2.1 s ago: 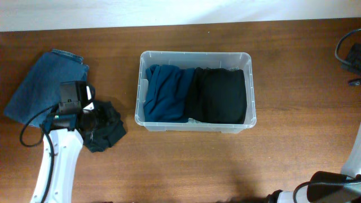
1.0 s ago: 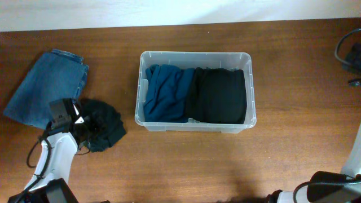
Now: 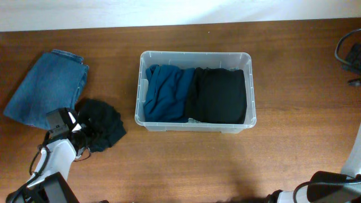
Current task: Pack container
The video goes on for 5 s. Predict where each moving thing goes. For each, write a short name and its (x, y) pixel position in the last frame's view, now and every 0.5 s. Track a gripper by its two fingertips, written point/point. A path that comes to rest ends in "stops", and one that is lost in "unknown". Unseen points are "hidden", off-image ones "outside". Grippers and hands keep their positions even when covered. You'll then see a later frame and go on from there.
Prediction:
small black garment: (102, 125) (101, 125) (101, 125) (95, 100) (117, 72) (160, 75) (177, 91) (169, 95) stops
robot's left gripper: (84, 144)/(102, 126) (88, 139)/(97, 130) (93, 134)/(94, 134) (86, 106)/(87, 105) (115, 69)/(116, 69) (174, 73)/(176, 74) (174, 90)/(176, 90) (151, 99)/(164, 97) (146, 87)/(166, 86) (155, 85)/(156, 85) (165, 96)/(165, 96)

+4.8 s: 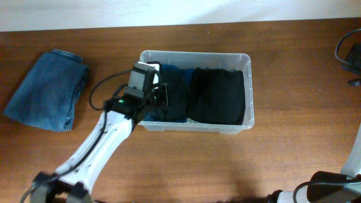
robot's left gripper: (163, 89)/(163, 89) (166, 97)/(166, 97) (170, 76)/(171, 76) (177, 84)/(178, 84) (181, 99)/(183, 99) (158, 78)/(176, 78) (75, 91)/(101, 75) (54, 114)/(70, 92) (57, 139)/(63, 116) (61, 143)/(65, 122) (63, 143)/(65, 122)

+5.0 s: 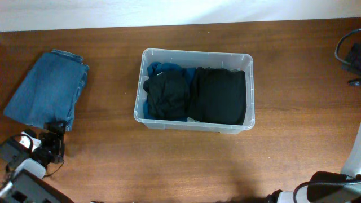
folded blue jeans: (49, 91) (49, 91) (49, 91) (49, 91) (49, 90) (49, 89) (49, 88) (49, 85) (56, 85) (63, 86) (91, 46)
robot's left gripper: (63, 143)/(65, 122) (63, 136)/(64, 116) (61, 134)/(61, 114) (61, 131)/(62, 110) (59, 125)/(59, 106) (60, 124)/(59, 108) (64, 120)/(64, 119) (56, 111)/(56, 109) (41, 101)/(41, 99) (48, 60)/(48, 59) (86, 26)/(88, 27)

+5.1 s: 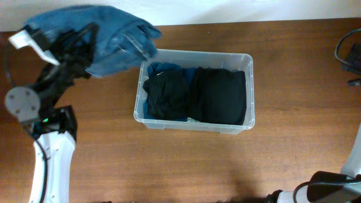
folded blue jeans: (97, 39) (182, 35) (230, 48) (232, 62) (232, 63) (230, 65) (225, 70) (215, 72) (207, 65) (220, 60) (235, 76)
robot's left gripper: (100, 25)/(101, 26) (179, 8)/(180, 9) (240, 30)/(240, 31) (235, 49)/(235, 51) (232, 49)/(231, 50) (223, 42)/(223, 42) (212, 46)/(213, 45) (186, 54)/(188, 54) (197, 49)/(199, 49) (222, 36)/(224, 37) (247, 61)/(249, 63)

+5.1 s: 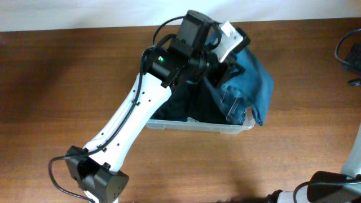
folded blue jeans: (238, 81) (233, 89) (218, 92) (207, 92) (201, 91) (197, 90) (197, 91) (197, 91) (197, 91) stops
robot's left gripper: (241, 69)/(243, 71) (206, 72)/(208, 74) (175, 75)/(177, 77) (157, 73)/(171, 84) (130, 72)/(159, 85) (120, 77)/(151, 82) (129, 77)/(144, 76) (161, 80)/(166, 80) (176, 91)/(181, 91) (175, 93)/(176, 93) (186, 99)/(186, 99)

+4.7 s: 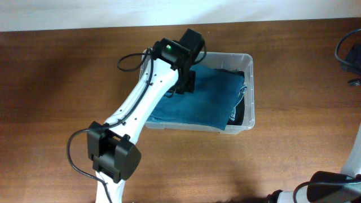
robot's left gripper: (179, 89)/(179, 89) (192, 104)/(192, 104) (197, 115)/(197, 115) (203, 116)/(203, 116) (206, 118)/(206, 119) (208, 115)/(208, 115) (208, 108)/(209, 109) (208, 110)/(208, 110) (207, 110)/(207, 110) (204, 108)/(204, 108) (176, 69)/(178, 69)

